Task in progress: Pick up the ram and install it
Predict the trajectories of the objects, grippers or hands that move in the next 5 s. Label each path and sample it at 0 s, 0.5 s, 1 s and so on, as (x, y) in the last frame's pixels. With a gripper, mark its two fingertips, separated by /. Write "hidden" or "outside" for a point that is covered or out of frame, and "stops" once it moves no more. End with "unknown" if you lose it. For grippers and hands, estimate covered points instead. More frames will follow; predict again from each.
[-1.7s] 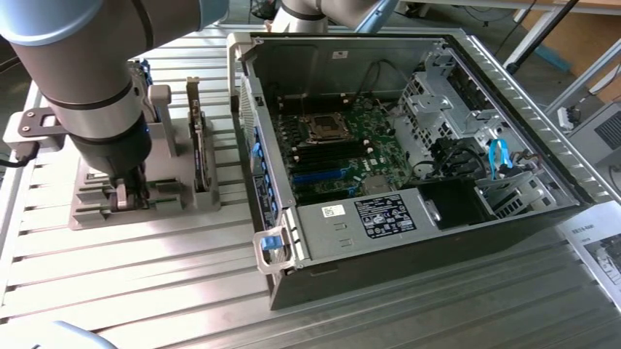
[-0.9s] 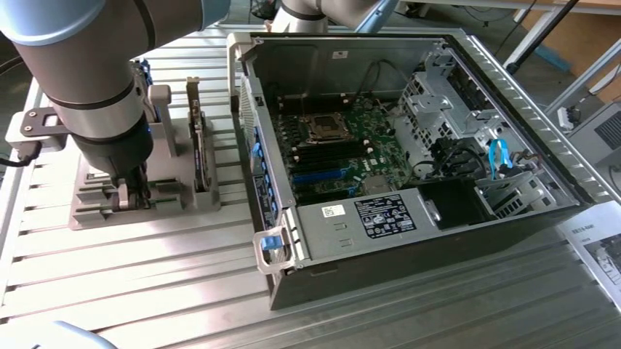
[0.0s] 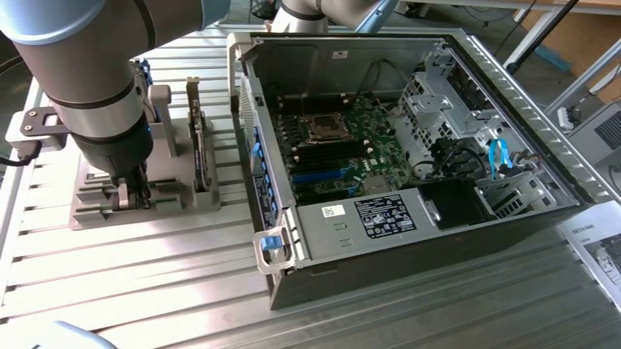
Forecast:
green RAM stick: (127, 207) (127, 207) (127, 207) (127, 206) (127, 206) (127, 205) (126, 204) (125, 202) (124, 200) (122, 199) (120, 196)
gripper: (142, 199)/(141, 207) (142, 199)/(141, 207) (141, 203)/(141, 204) (141, 203)/(141, 204) (141, 203)/(141, 204) (141, 201)/(141, 202) (140, 199)/(140, 200) (139, 198)/(139, 199) (138, 196)/(138, 197) (137, 193)/(137, 194) (136, 190)/(136, 191)

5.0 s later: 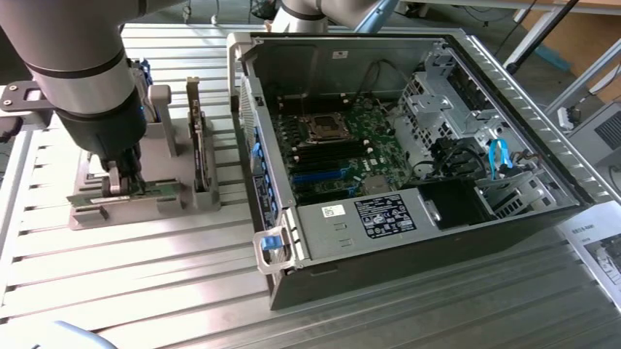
green RAM stick: (120, 196) (119, 193) (116, 190) (114, 186) (112, 182) (110, 178) (107, 174) (105, 170) (102, 165) (99, 161) (96, 156)
gripper: (136, 190)/(136, 191) (134, 187)/(134, 188) (133, 184)/(133, 185) (131, 180)/(131, 181) (129, 176)/(129, 177) (128, 172)/(128, 173) (126, 168)/(126, 169) (124, 164)/(124, 165) (122, 159)/(122, 160) (120, 153)/(119, 155) (117, 148)/(117, 149)

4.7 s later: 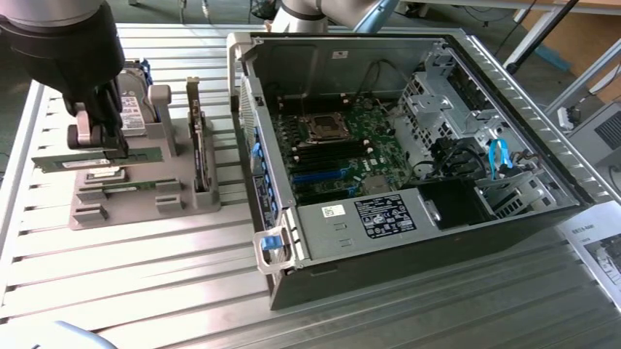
green RAM stick: (98, 159) (95, 155) (93, 150) (90, 146) (87, 141) (84, 137) (83, 134) (81, 132) (79, 129) stops
gripper: (118, 151)/(118, 152) (116, 146)/(116, 147) (114, 142)/(114, 143) (112, 137)/(112, 138) (110, 132)/(110, 133) (108, 127)/(108, 128) (106, 123)/(106, 124) stops

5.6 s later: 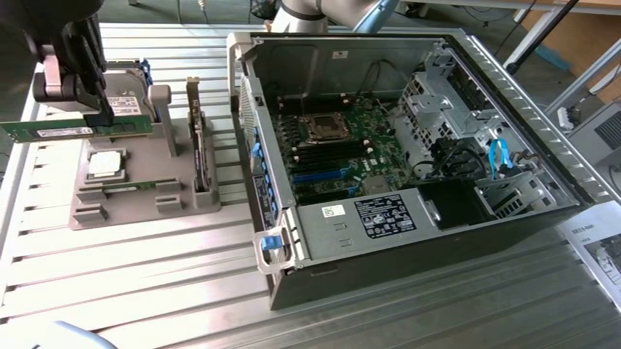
green RAM stick: (78, 128) (97, 127) (116, 125) (131, 124) stops
gripper: (104, 118)/(104, 119) (125, 117)/(125, 118) (151, 115)/(150, 117) (157, 115)/(157, 116) stops

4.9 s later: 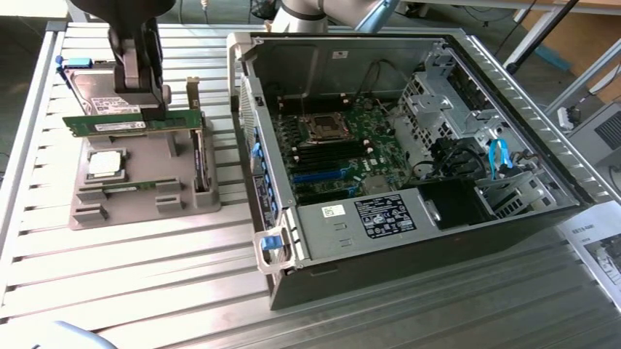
green RAM stick: (134, 123) (142, 122) (151, 121) (163, 120) (175, 119) (184, 119) (196, 118) (208, 117) (219, 116) (231, 115) (242, 114)
gripper: (158, 113)/(158, 114) (166, 112)/(166, 114) (175, 112)/(175, 113) (185, 111)/(185, 112) (197, 110)/(197, 112) (208, 110)/(209, 111) (219, 109)/(219, 110) (231, 108)/(231, 109) (242, 107)/(242, 108) (253, 107)/(253, 108) (264, 106)/(264, 107)

